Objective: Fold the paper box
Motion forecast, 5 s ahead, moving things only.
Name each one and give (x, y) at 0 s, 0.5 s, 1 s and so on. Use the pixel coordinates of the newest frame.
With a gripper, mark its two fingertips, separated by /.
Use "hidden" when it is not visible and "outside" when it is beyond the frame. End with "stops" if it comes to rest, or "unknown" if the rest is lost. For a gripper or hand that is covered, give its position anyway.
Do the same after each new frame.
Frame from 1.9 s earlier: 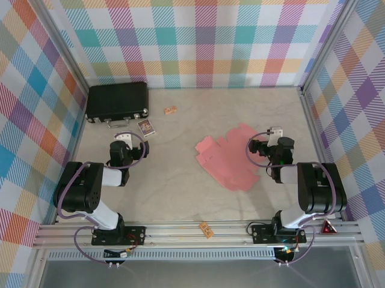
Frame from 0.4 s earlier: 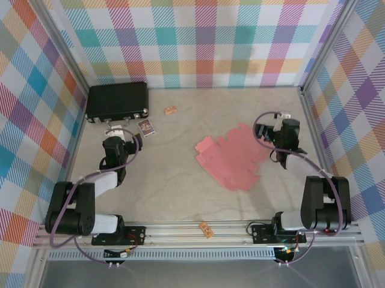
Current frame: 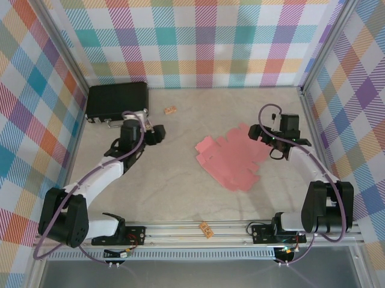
pink paper box: (233, 157) (233, 157) (233, 157) (233, 157) (221, 154) (215, 154) (215, 154) (214, 155) (210, 158) stops
robot's left gripper: (145, 130)/(161, 128) (209, 141)/(209, 141) (219, 153)/(219, 153) (217, 165)/(217, 165) (200, 148)/(200, 148) (198, 139)/(198, 139) (195, 141)/(195, 141) (195, 150)/(195, 150) (200, 143)/(200, 143) (199, 141)/(202, 141) (181, 124)/(190, 122)
robot's right gripper: (252, 131)/(270, 137) (247, 143)/(251, 145) (246, 143)/(247, 143) (246, 146)/(247, 147) (238, 159)/(240, 160) (226, 164)/(227, 165) (227, 152)/(229, 153) (226, 164)/(228, 164) (213, 172)/(215, 172) (214, 159)/(217, 160) (210, 149)/(213, 149)

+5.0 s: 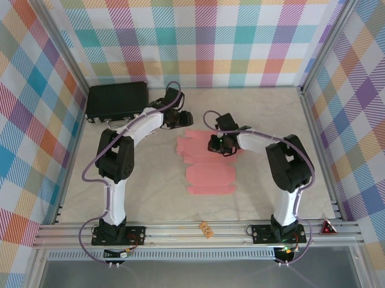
robot's left gripper: (181, 124)/(190, 123) (180, 128)/(189, 127) (180, 132)/(187, 131) (185, 132)/(191, 131) (190, 129)/(197, 129) (192, 132)/(199, 132) (186, 125)/(194, 125) (197, 152)/(198, 152) stops
robot's right gripper: (210, 149)/(213, 149) (207, 150)/(209, 150) (207, 149)/(209, 150) (206, 149)/(208, 150) (205, 149)/(207, 149) (204, 149)/(206, 149) (210, 144)/(213, 144) (229, 131)/(235, 132) (228, 128)/(235, 130) (225, 129)/(231, 131) (222, 130)/(227, 132)

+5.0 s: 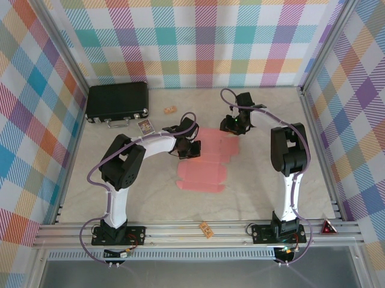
robot's left gripper: (197, 155)/(197, 155) (198, 154)/(198, 154) (198, 154)/(198, 154) (196, 147)/(197, 147) (174, 153)/(178, 153) (172, 153)/(181, 151) (178, 154)/(184, 153) (181, 153)/(186, 152) (187, 153)/(193, 152) (189, 155)/(194, 154) (195, 146)/(195, 146)
robot's right gripper: (222, 130)/(227, 132) (214, 126)/(219, 127) (212, 128)/(217, 130) (215, 133)/(221, 135) (206, 151)/(210, 151) (207, 159)/(210, 159) (206, 158)/(210, 159) (206, 159)/(210, 159) (205, 158)/(209, 159) (205, 158)/(209, 159) (212, 148)/(217, 149)

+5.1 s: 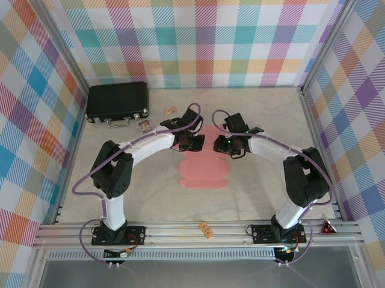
robot's left gripper: (199, 147)/(199, 147) (199, 157)/(199, 157) (199, 157)/(199, 157) (199, 157)/(199, 157) (199, 157)/(199, 157) (198, 156)/(198, 156) (198, 150)/(198, 150) (191, 168)/(191, 168) (186, 169)/(187, 169) (183, 165)/(183, 165) (182, 165)/(182, 165)
robot's right gripper: (216, 148)/(222, 149) (225, 154)/(233, 156) (222, 154)/(229, 157) (217, 152)/(223, 155) (213, 153)/(217, 155) (215, 150)/(220, 152) (213, 134)/(218, 135) (207, 138)/(210, 139) (211, 144)/(214, 145) (218, 153)/(222, 154) (222, 124)/(233, 124)

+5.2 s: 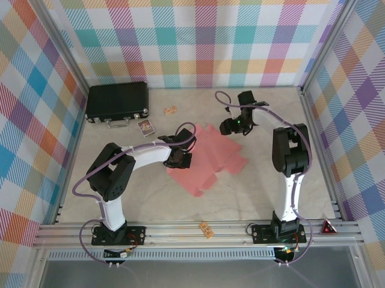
pink paper box: (207, 158) (207, 158) (207, 158) (207, 158) (207, 157) (208, 157) (208, 157) (211, 153) (214, 147) (214, 143) (211, 143)
robot's left gripper: (182, 165)/(182, 165) (182, 165)/(182, 165) (182, 165)/(183, 165) (182, 165)/(183, 165) (183, 165)/(183, 165) (184, 164)/(184, 164) (184, 164)/(184, 164) (186, 163)/(186, 163) (193, 156)/(193, 156) (200, 149)/(200, 149) (190, 153)/(193, 152)
robot's right gripper: (222, 132)/(232, 131) (223, 137)/(232, 134) (222, 139)/(231, 136) (221, 143)/(229, 140) (220, 140)/(227, 137) (220, 138)/(225, 136) (224, 138)/(226, 136) (225, 136)/(225, 136) (222, 128)/(223, 128) (219, 127)/(219, 127) (219, 123)/(219, 123)

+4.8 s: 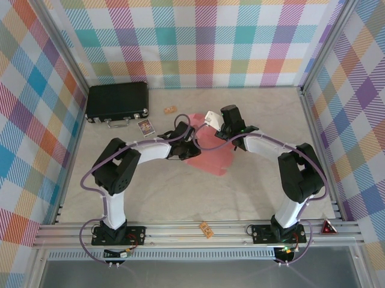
pink paper box: (212, 142) (209, 143) (207, 144) (205, 144) (203, 143) stops
robot's left gripper: (197, 152)/(198, 152) (188, 157)/(189, 157) (189, 159)/(189, 159) (190, 159)/(190, 159) (181, 157)/(187, 154) (148, 139)/(156, 135) (155, 126)/(161, 124) (165, 128)/(171, 127) (172, 132)/(177, 131) stops
robot's right gripper: (219, 124)/(219, 123) (215, 124)/(215, 124) (208, 128)/(208, 127) (205, 130)/(205, 130) (204, 130)/(204, 129) (203, 130)/(203, 130) (203, 130)/(203, 130) (202, 129)/(202, 128) (202, 128)/(202, 128) stops

